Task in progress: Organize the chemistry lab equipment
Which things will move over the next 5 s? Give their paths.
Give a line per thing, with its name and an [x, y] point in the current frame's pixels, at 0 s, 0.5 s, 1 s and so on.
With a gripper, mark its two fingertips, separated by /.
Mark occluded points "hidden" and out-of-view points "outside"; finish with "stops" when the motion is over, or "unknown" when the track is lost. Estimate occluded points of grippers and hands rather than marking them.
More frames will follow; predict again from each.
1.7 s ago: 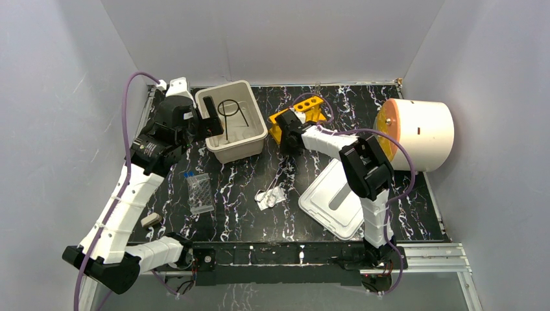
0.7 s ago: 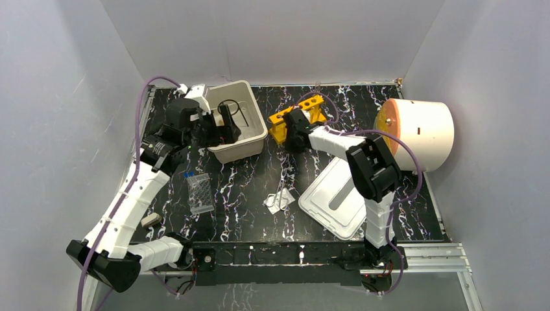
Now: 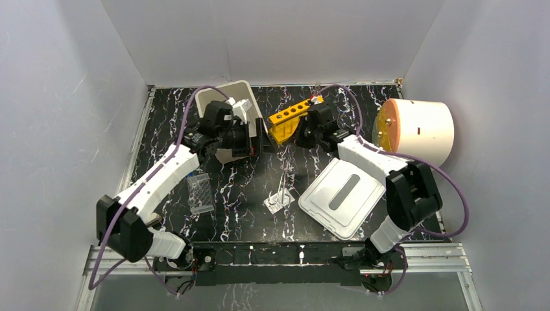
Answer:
metal crucible tongs: [281, 183] [278, 175] [275, 167] [269, 156] [238, 132] [219, 128] [216, 133] stops
robot's left gripper: [258, 154]/[277, 152] [276, 166]/[288, 163] [284, 166]/[285, 166] [277, 157]/[278, 157] [226, 113]/[227, 113] [217, 118]/[218, 118] [215, 127]/[216, 127] [217, 129]/[218, 128] [212, 123]/[218, 121] [211, 109]/[223, 105] [216, 126]/[238, 121]
robot's right gripper: [289, 141]/[289, 141] [292, 130]/[292, 130] [291, 128]/[291, 128] [290, 121]/[302, 127] [299, 131]/[311, 136] [301, 134]/[314, 138] [301, 134]/[314, 138] [300, 134]/[313, 139] [301, 137]/[313, 142] [302, 142]/[314, 146] [285, 176]/[300, 174]

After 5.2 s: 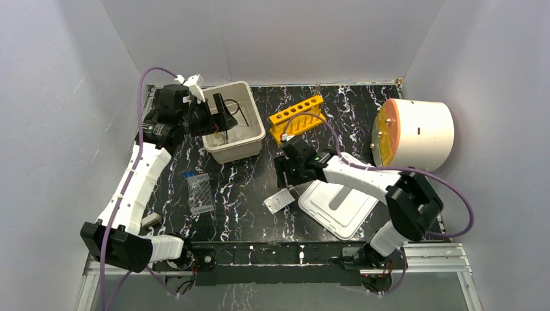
small white packet: [278, 201] [278, 201] [278, 200] [278, 190] [278, 173] [271, 159] [249, 149] [227, 139] [213, 134] [218, 135] [222, 135]
robot's left gripper: [214, 127]/[237, 122] [214, 128]/[237, 123] [214, 130]/[237, 125] [237, 144]/[257, 140] [258, 159]/[277, 153] [267, 164]/[281, 157] [277, 164]/[277, 163] [263, 146]/[264, 146] [211, 118]/[212, 117] [214, 128]/[215, 128] [211, 127]/[216, 125]
robot's right gripper: [279, 184]/[295, 180] [278, 197]/[292, 191] [282, 194]/[286, 192] [285, 180]/[286, 180] [290, 162]/[290, 162] [282, 155]/[282, 155] [279, 153]/[282, 153] [288, 139]/[300, 138] [293, 138]/[307, 138] [295, 140]/[309, 141] [296, 140]/[310, 141]

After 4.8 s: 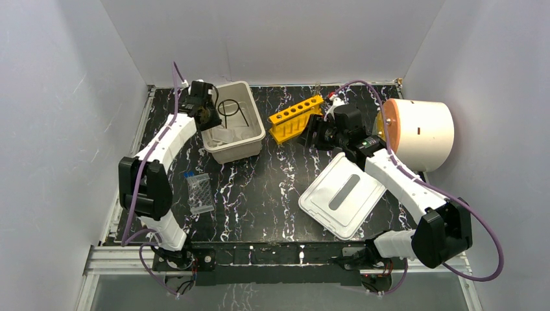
white bin lid: [343, 195] [343, 195] [343, 195] [343, 195] [343, 195] [340, 193] [333, 179] [328, 161] [324, 161] [320, 160] [313, 134]
robot's left gripper: [210, 125]/[215, 123] [218, 109]/[231, 105] [212, 101]/[232, 98] [201, 100]/[225, 98] [201, 102]/[225, 100] [205, 106]/[228, 104] [238, 122]/[258, 121] [272, 150]/[289, 147] [292, 167]/[304, 166] [301, 169]/[303, 169] [299, 152]/[302, 152]
robot's right gripper: [296, 140]/[310, 141] [316, 153]/[331, 157] [322, 168]/[336, 173] [324, 170]/[329, 173] [322, 172]/[329, 174] [321, 170]/[324, 171] [312, 149]/[315, 150] [311, 143]/[314, 144] [306, 142]/[308, 143] [305, 141]/[308, 142] [310, 128]/[323, 134]

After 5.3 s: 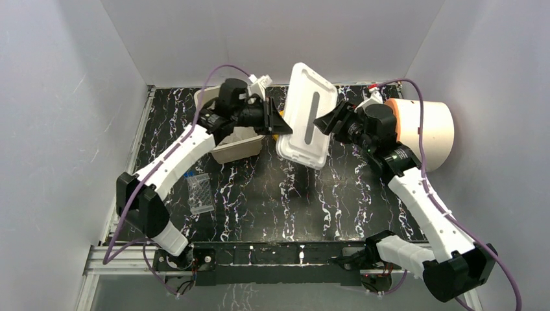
white bin lid: [308, 116] [250, 81] [233, 95] [225, 100] [218, 105] [218, 105] [223, 95] [228, 102] [231, 109] [229, 111] [227, 112]
robot's left gripper: [290, 132]/[293, 132] [238, 100]/[240, 99] [223, 109]/[224, 106] [211, 113]/[213, 111] [210, 122]/[212, 119] [210, 119]/[211, 116] [212, 110]/[213, 107] [215, 121]/[216, 119] [211, 125]/[213, 122] [208, 125]/[210, 122] [199, 132]/[204, 125]
robot's right gripper: [316, 120]/[329, 125] [315, 118]/[328, 123] [306, 119]/[319, 124] [301, 122]/[314, 127] [299, 123]/[311, 128] [299, 123]/[311, 127] [296, 120]/[307, 124] [289, 116]/[301, 120] [266, 124]/[279, 125] [259, 126]/[272, 125] [257, 128]/[264, 128]

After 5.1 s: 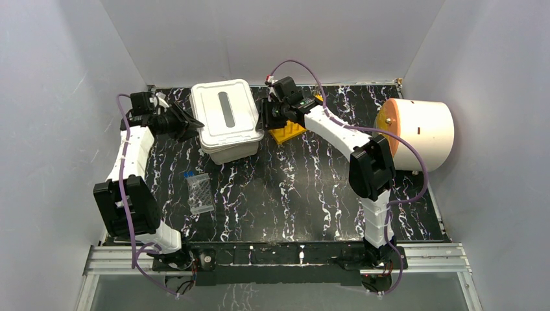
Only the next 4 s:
robot's left gripper: [198, 133]/[203, 125] [186, 136]/[198, 122] [191, 139]/[200, 129] [191, 139]/[201, 127] [191, 139]/[201, 128] [185, 134]/[200, 122] [187, 116]/[208, 104] [198, 136]/[221, 128] [144, 152]/[175, 140]
robot's right gripper: [257, 128]/[264, 128] [256, 128]/[262, 128] [254, 125]/[259, 124] [256, 126]/[262, 126] [256, 125]/[262, 126] [254, 119]/[267, 120] [270, 115]/[287, 115] [318, 133]/[344, 132] [350, 144]/[379, 144]

